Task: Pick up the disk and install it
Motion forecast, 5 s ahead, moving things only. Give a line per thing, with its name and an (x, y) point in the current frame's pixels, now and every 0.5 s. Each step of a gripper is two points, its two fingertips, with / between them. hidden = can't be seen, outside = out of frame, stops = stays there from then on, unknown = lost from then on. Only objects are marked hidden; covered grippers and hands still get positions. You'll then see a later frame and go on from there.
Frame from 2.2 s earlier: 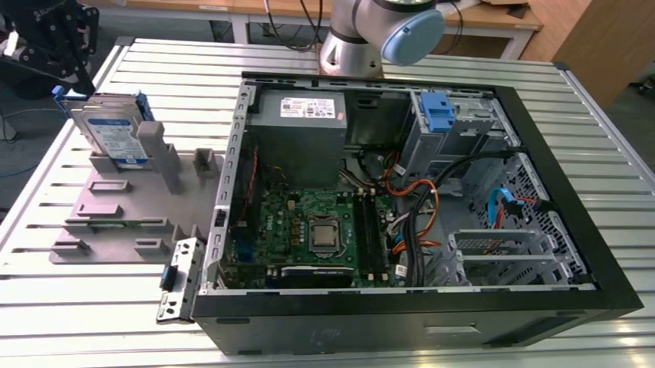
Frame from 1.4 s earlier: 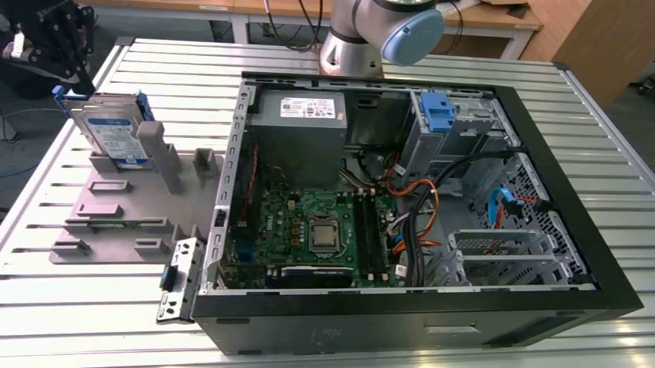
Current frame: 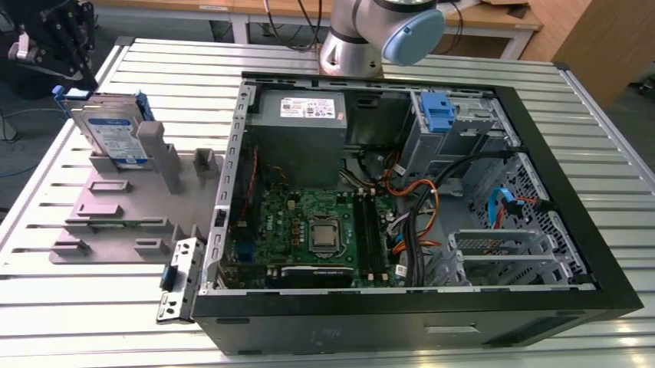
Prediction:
gripper: (92, 90)/(91, 90) (93, 91)/(93, 91) (93, 91)/(93, 91) (93, 91)/(93, 91) (95, 91)/(95, 92) (97, 92)/(96, 92) (97, 92)/(96, 92) (99, 88)/(94, 96) (102, 83)/(90, 100) stops

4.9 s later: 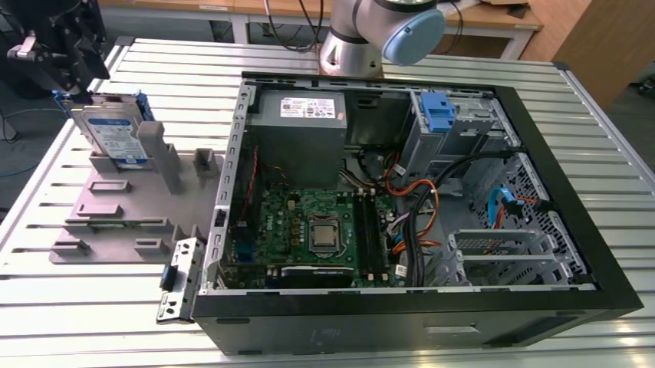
gripper: (104, 80)/(88, 104) (104, 83)/(90, 107) (105, 86)/(92, 110) (108, 90)/(95, 113) (109, 91)/(96, 115) (111, 93)/(97, 117) (112, 96)/(99, 119) (114, 99)/(101, 122) stops

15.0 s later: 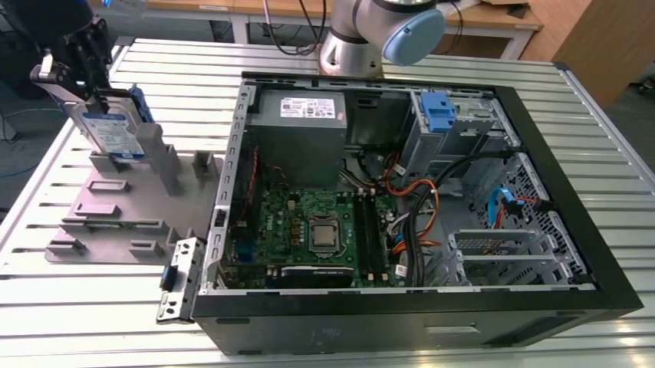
hard disk in blue caddy: (107, 123) (105, 120) (103, 115) (101, 112) (100, 109) (100, 109) (99, 108) (98, 105) (94, 98) (90, 88) (84, 77)
gripper: (109, 101)/(102, 113) (107, 98)/(100, 110) (104, 92)/(97, 104) (101, 86)/(94, 98) (101, 85)/(93, 97) (101, 85)/(93, 97) (101, 85)/(93, 97) (99, 81)/(91, 93) (94, 72)/(86, 84) (88, 60)/(80, 72) (82, 49)/(73, 61)

